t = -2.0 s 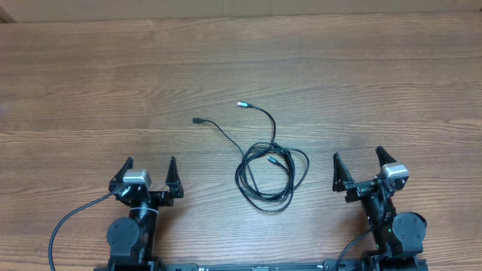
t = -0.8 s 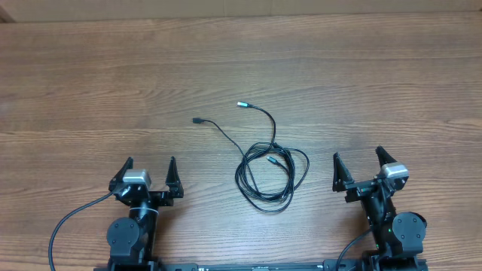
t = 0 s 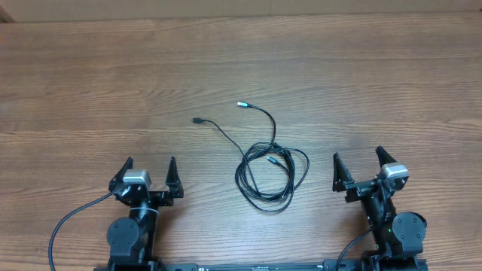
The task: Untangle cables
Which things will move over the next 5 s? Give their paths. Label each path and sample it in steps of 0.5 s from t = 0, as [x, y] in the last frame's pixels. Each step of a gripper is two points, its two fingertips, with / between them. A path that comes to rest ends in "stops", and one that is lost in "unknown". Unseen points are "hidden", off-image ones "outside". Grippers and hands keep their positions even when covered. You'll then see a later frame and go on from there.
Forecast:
robot's left gripper: [133, 159]/[173, 158] [133, 159]/[173, 158] [142, 157]/[181, 161] [143, 165]/[182, 169] [142, 160]/[181, 163] [146, 150]/[184, 151] [148, 152]/[185, 153] [148, 152]/[185, 153] [148, 152]/[185, 153] [148, 152]/[185, 153] [143, 149]/[182, 150]

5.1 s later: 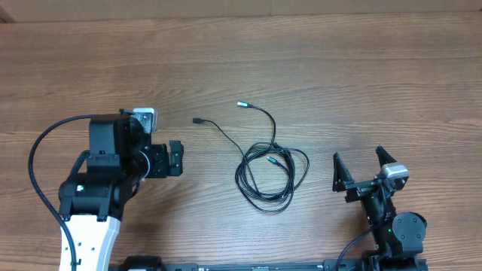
black cable with silver plugs: [266, 167] [266, 167] [266, 167] [266, 167] [266, 167] [266, 167] [267, 167] [270, 171] [271, 172] [285, 145] [296, 143]
thin black cable with black plugs: [264, 172] [264, 172] [264, 172] [264, 172] [264, 172] [264, 172] [266, 172] [267, 176] [268, 177] [282, 149] [291, 146]
robot's left gripper: [142, 148]/[182, 149] [176, 149]/[213, 159] [226, 158]/[259, 171] [218, 172]/[254, 177] [219, 178]/[254, 182] [221, 179]/[255, 183] [232, 179]/[250, 181] [238, 178]/[241, 178] [240, 177]/[240, 177] [258, 145]/[258, 145] [257, 129]/[257, 129]

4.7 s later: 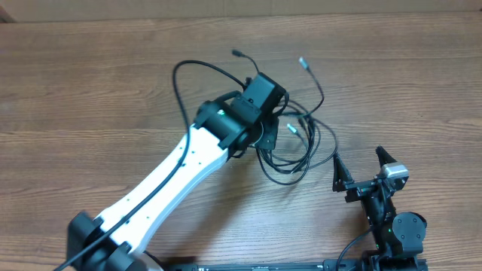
black cable with silver plugs: [291, 132] [298, 151] [305, 171] [279, 115] [294, 117] [293, 101] [298, 88] [323, 89] [333, 100] [335, 106] [339, 112]
thin black cable with black plugs: [288, 136] [293, 152] [298, 169] [270, 120] [288, 121] [287, 108] [292, 97] [318, 98] [330, 108] [331, 112] [333, 118]
robot's left gripper: [262, 131]/[262, 131] [252, 138]/[252, 138] [271, 153]/[271, 153] [243, 119]/[243, 119] [258, 120]/[258, 120] [257, 120]/[257, 120] [268, 99]/[268, 99] [287, 104]/[287, 104] [297, 113]/[297, 113] [304, 122]/[305, 122] [306, 124]/[306, 124]
robot's right gripper: [338, 154]/[377, 148] [338, 154]/[377, 148] [339, 153]/[377, 148] [344, 163]/[378, 163] [315, 192]/[336, 174] [315, 192]/[329, 181] [342, 161]/[343, 178] [351, 156]/[350, 171] [354, 152]/[352, 164] [354, 154]/[353, 161] [353, 157]/[353, 157]

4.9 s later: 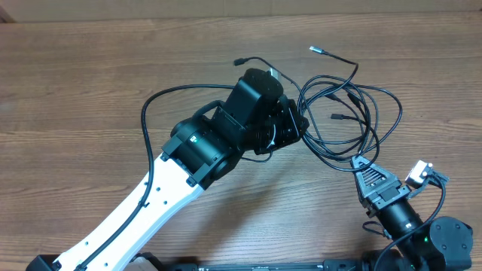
black cable with silver plugs: [339, 112] [339, 110] [331, 106] [322, 101] [330, 109] [328, 108] [326, 106] [332, 113] [339, 121] [322, 121] [292, 116]
thin black cable with black plugs: [333, 117] [333, 118] [327, 114] [321, 110] [329, 120] [327, 119] [325, 117] [331, 123] [338, 130] [328, 139] [309, 143]
robot's left gripper: [306, 124]/[306, 124] [309, 118]/[309, 118] [297, 101]/[298, 101] [294, 99]/[295, 99] [300, 107]/[300, 107] [301, 108]/[301, 108] [299, 106]/[299, 106] [301, 108]/[301, 108] [314, 122]/[315, 121] [309, 116]/[309, 116] [267, 100]/[267, 100]
robot's right gripper: [353, 157]/[353, 157] [349, 166]/[349, 166] [355, 183]/[355, 183] [348, 165]/[350, 174] [345, 162]/[345, 172] [346, 161]/[346, 172] [346, 163]/[345, 174] [346, 163]/[345, 174] [348, 167]/[347, 167] [345, 173]/[345, 173] [352, 186]/[352, 186]

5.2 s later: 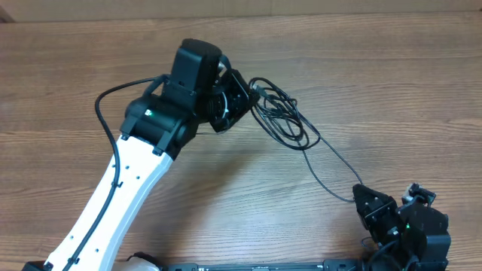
black cable with silver plugs: [281, 113] [258, 111] [239, 109] [227, 109] [220, 110] [244, 118] [288, 138] [316, 152] [329, 157] [336, 166] [340, 173]
thin black cable with black plugs: [303, 142] [290, 142] [282, 141] [270, 142] [261, 143] [272, 146] [288, 161] [297, 167] [302, 167] [308, 178] [311, 182]
robot's left gripper: [256, 96]/[257, 96] [233, 91]/[233, 91] [209, 86]/[209, 86] [201, 87]/[201, 87] [201, 89]/[201, 88] [228, 93]/[228, 93] [282, 119]/[282, 119] [313, 136]/[313, 136] [324, 135]/[324, 135] [332, 144]/[332, 144] [343, 154]/[343, 154]
robot's right gripper: [356, 187]/[356, 187] [358, 190]/[358, 190] [358, 191]/[358, 191] [357, 190]/[358, 191] [354, 181]/[364, 200] [348, 172]/[357, 185] [337, 173]/[346, 181] [335, 174]/[343, 181] [334, 174]/[342, 181] [334, 173]/[342, 180] [338, 176]/[338, 176]

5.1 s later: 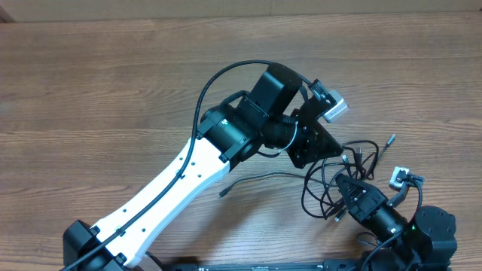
black cable with silver plugs: [340, 174] [300, 166] [262, 158] [236, 147] [215, 144] [208, 146] [194, 138] [198, 133] [211, 130] [248, 144] [285, 164]
thin black cable with black plugs: [311, 182] [291, 171] [277, 159] [286, 144] [283, 133] [282, 136] [276, 147] [278, 150] [283, 151] [299, 161] [314, 173]
robot's left gripper: [340, 151]/[341, 151] [266, 133]/[266, 133] [220, 133]/[221, 133] [182, 132]/[182, 132] [139, 131]/[139, 131] [134, 132]/[134, 132] [128, 132]/[128, 132] [139, 130]/[139, 130] [174, 125]/[174, 125] [221, 125]/[221, 125] [272, 140]/[272, 140]
robot's right gripper: [338, 176]/[338, 176] [337, 166]/[337, 166] [363, 146]/[363, 146] [399, 132]/[399, 132] [394, 132]/[394, 132] [394, 148]/[394, 148] [399, 171]/[401, 173] [370, 170]/[392, 190] [348, 175]/[370, 192] [330, 186]/[354, 194] [327, 187]/[352, 193]

